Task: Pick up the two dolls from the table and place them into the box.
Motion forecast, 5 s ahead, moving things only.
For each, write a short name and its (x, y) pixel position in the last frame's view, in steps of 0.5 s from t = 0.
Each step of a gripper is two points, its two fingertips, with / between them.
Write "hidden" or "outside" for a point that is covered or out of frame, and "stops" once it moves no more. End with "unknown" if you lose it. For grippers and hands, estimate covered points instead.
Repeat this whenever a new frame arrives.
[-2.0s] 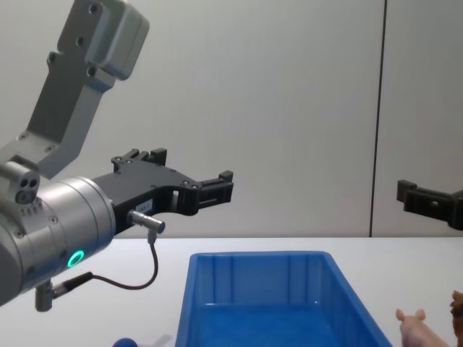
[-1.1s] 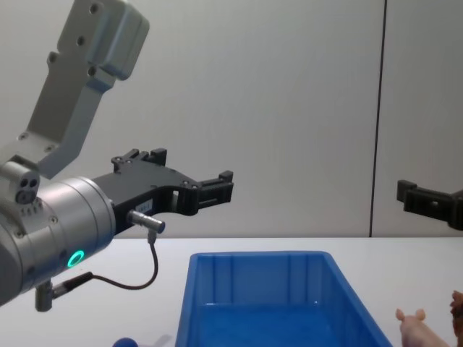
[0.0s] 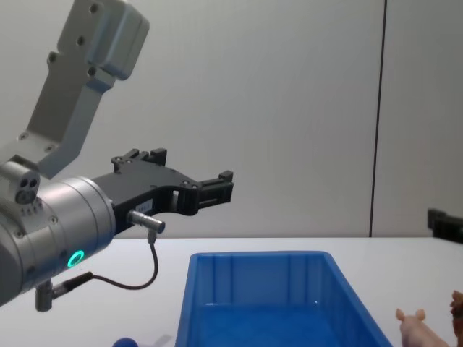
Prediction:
brown toy lion: (460, 324) (460, 324) (460, 324) (460, 324) (456, 302) (449, 266) (394, 216) (303, 321) (276, 327) (265, 329) (265, 329)
robot's right gripper: (431, 222)/outside (447, 273)/outside (453, 323)/outside (459, 346)/outside (459, 346)/outside (439, 280)/(462, 276) (380, 226)/(401, 222) (295, 236)/(323, 229) (274, 254)/(325, 241) (327, 253)/(387, 240) (383, 272)/(451, 259)

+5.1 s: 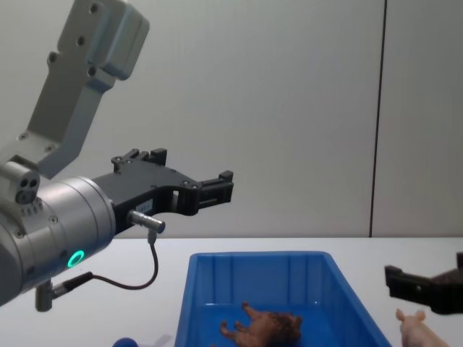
brown toy lion: (265, 329) (265, 329) (265, 329) (265, 329) (265, 329) (265, 329) (261, 328) (256, 328) stops
pink toy pig: (422, 337) (422, 337) (422, 337) (417, 324) (406, 266) (352, 220) (329, 258) (315, 316) (309, 340) stops
robot's left gripper: (162, 158)/(224, 181) (162, 158)/(224, 181) (162, 158)/(224, 181) (162, 158)/(224, 181) (162, 158)/(224, 181) (162, 158)/(224, 181) (162, 158)/(224, 181) (162, 158)/(224, 181) (162, 158)/(224, 181) (148, 166)/(210, 189) (111, 197)/(173, 218)
robot's right gripper: (388, 278)/(456, 265) (398, 324)/outside outside/(446, 345) (406, 346)/(432, 340) (402, 271)/(427, 265) (346, 221)/(369, 217) (286, 234)/(332, 225) (310, 239)/(371, 231) (364, 240)/(429, 236) (383, 240)/(450, 238) (388, 241)/(456, 238)

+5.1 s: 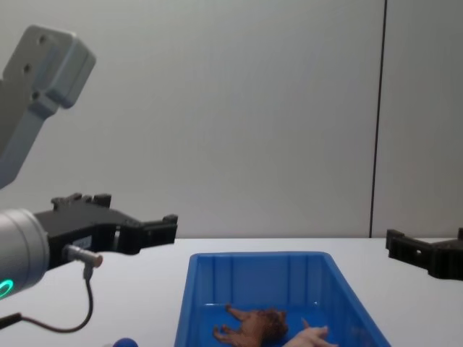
rounded blue toy: (126, 346) (126, 346) (126, 346) (126, 346) (126, 346) (129, 343) (141, 316) (165, 253) (202, 206) (260, 183) (271, 180)
robot's left gripper: (106, 204)/(168, 225) (92, 246)/(152, 267) (86, 284)/(146, 305) (90, 305)/(149, 328) (103, 326)/(148, 345) (117, 339)/outside (128, 304)/(141, 309) (145, 228)/(153, 231) (194, 182)/(200, 184) (254, 163)/(260, 165) (276, 155)/(281, 157)

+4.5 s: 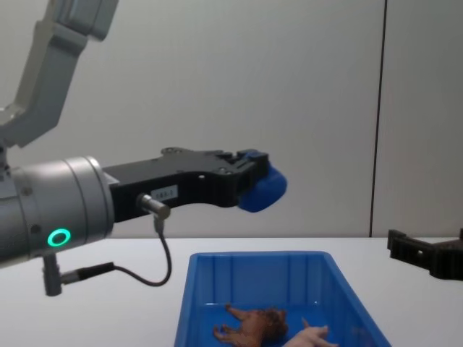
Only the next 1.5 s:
rounded blue toy: (260, 183) (271, 180) (281, 176) (292, 173)
robot's left gripper: (254, 163)/(260, 165) (276, 155)/(281, 157) (283, 153)/(288, 155) (285, 153)/(290, 154)

